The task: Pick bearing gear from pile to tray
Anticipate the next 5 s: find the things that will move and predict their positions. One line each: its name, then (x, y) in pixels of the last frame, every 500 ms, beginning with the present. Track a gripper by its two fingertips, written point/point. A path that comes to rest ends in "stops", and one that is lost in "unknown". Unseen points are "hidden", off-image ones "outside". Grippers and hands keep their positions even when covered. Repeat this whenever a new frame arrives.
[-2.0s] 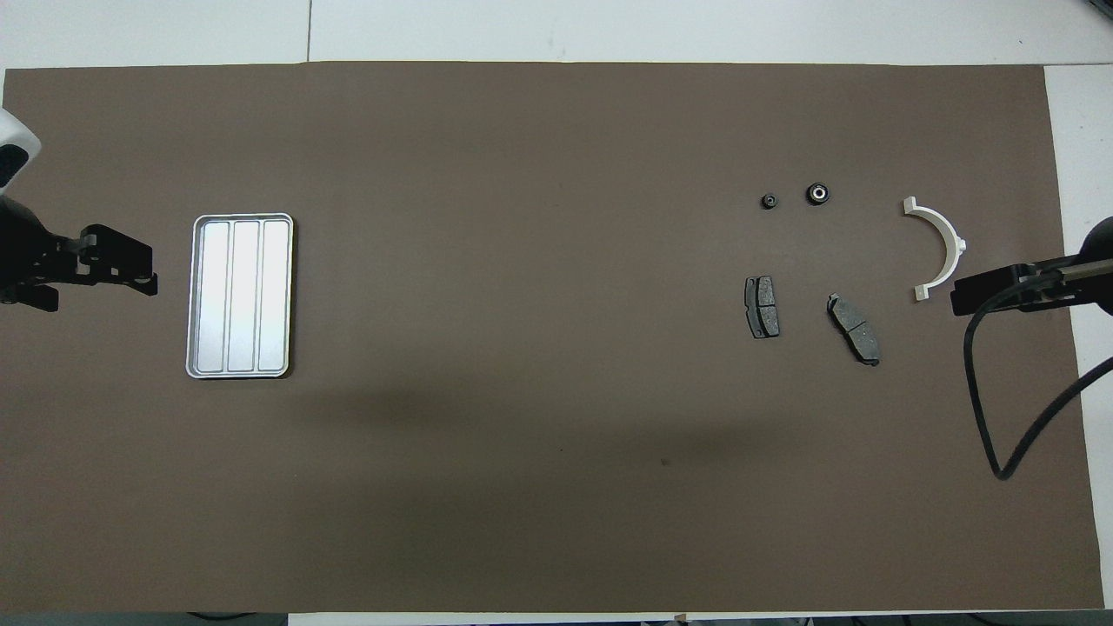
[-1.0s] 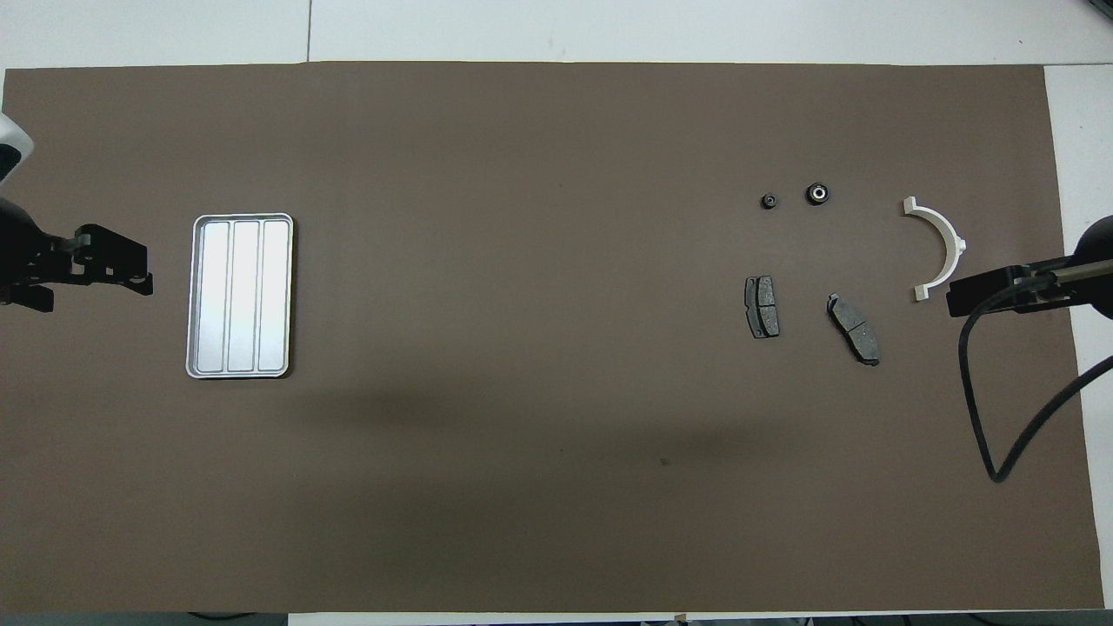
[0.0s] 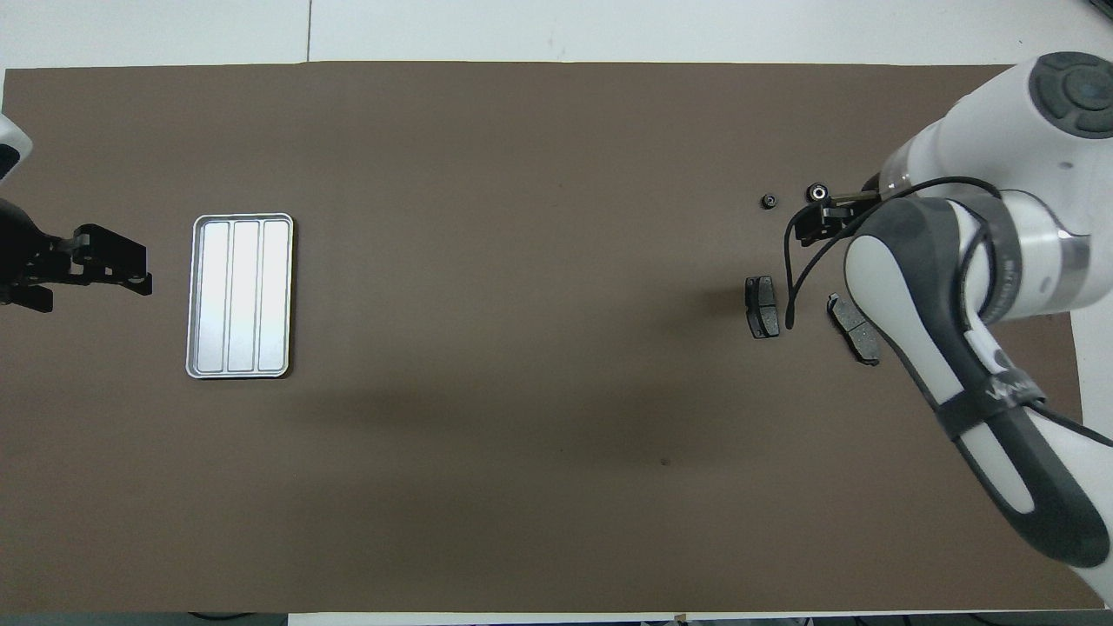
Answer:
robot's left gripper: (140, 283)/(45, 300) (137, 283)/(43, 300) (126, 285)/(32, 303) (130, 277)/(36, 295) (128, 272)/(34, 290) (127, 272)/(34, 290) (127, 272)/(34, 290) (128, 272)/(34, 290) (127, 272)/(33, 290) (120, 273)/(26, 292) (129, 279)/(36, 297)
robot's right gripper: (858, 233)/(790, 234) (816, 218)/(754, 216) (807, 202)/(747, 199) (803, 201)/(744, 193) (786, 202)/(754, 197) (773, 199)/(758, 197) (791, 207)/(775, 204) (730, 239)/(709, 234) (496, 321)/(479, 309) (476, 332)/(463, 322) (484, 325)/(473, 316)

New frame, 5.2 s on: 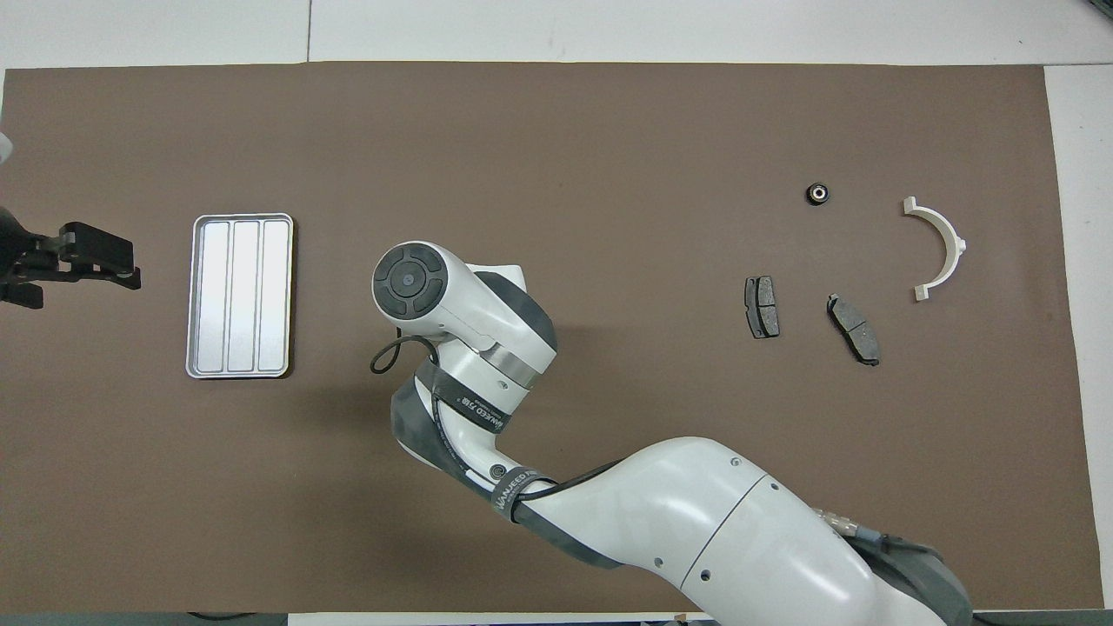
small black bearing gear: hidden (482, 325) (482, 325) hidden hidden hidden hidden hidden (239, 306) (241, 326) (244, 334)
robot's left gripper: (127, 271)/(34, 290) (174, 257)/(85, 276) (415, 264)/(345, 284) (486, 297)/(430, 320) (507, 305)/(457, 328) (502, 315)/(468, 331) (475, 322)/(461, 328) (276, 288)/(259, 292) (240, 310)/(224, 312) (243, 328)/(228, 329) (248, 334)/(233, 335)
robot's right gripper: (489, 326)/(474, 315) (626, 244)/(568, 213) (844, 179)/(772, 161) (855, 189)/(793, 179) (841, 197)/(783, 188) (846, 202)/(791, 192) (833, 201)/(803, 196) (828, 200)/(806, 196) (825, 207)/(800, 205) (585, 276)/(560, 263) (493, 318)/(475, 306)

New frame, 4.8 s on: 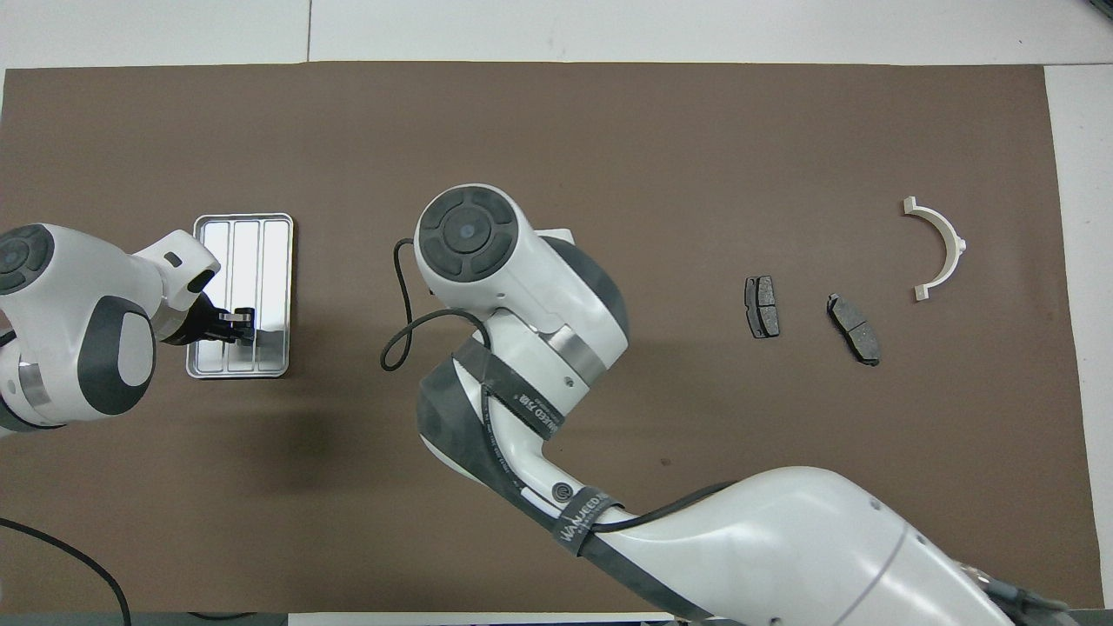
larger black bearing gear with silver centre: hidden hidden hidden (494, 306) (494, 306) (494, 306) hidden (390, 270) (250, 251) (237, 257) (244, 264)
robot's left gripper: (246, 330)/(231, 332) (251, 332)/(228, 334) (284, 297)/(221, 304) (408, 297)/(346, 316) (510, 285)/(456, 311) (503, 285)/(459, 307) (502, 294)/(475, 309) (437, 271)/(415, 281) (237, 242)/(213, 247) (242, 249)/(219, 254) (250, 259)/(227, 263)
robot's right gripper: (511, 315)/(490, 301) (498, 314)/(480, 302) (518, 318)/(484, 294) (607, 233)/(551, 191) (689, 215)/(624, 189) (833, 174)/(760, 176) (941, 178)/(861, 190) (1055, 220)/(956, 231) (1048, 276)/(950, 288) (1058, 278)/(959, 289) (1079, 281)/(975, 293)

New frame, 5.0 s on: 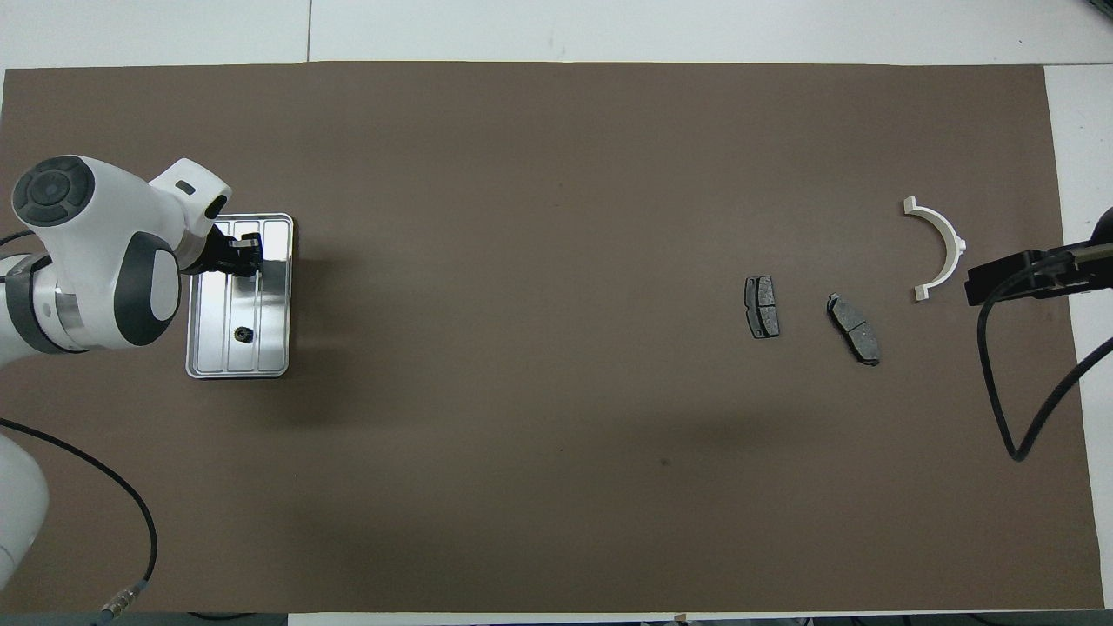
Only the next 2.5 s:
robot's left gripper: (250, 259)/(227, 263) (232, 248)/(166, 261) (154, 273)/(68, 289) (140, 275)/(55, 295) (137, 288)/(45, 306) (134, 289)/(38, 305)
robot's right gripper: (1078, 280)/(975, 292) (1069, 289)/(968, 300) (1062, 292)/(961, 300) (1050, 294)/(951, 299) (1050, 292)/(951, 297) (1056, 286)/(955, 290)

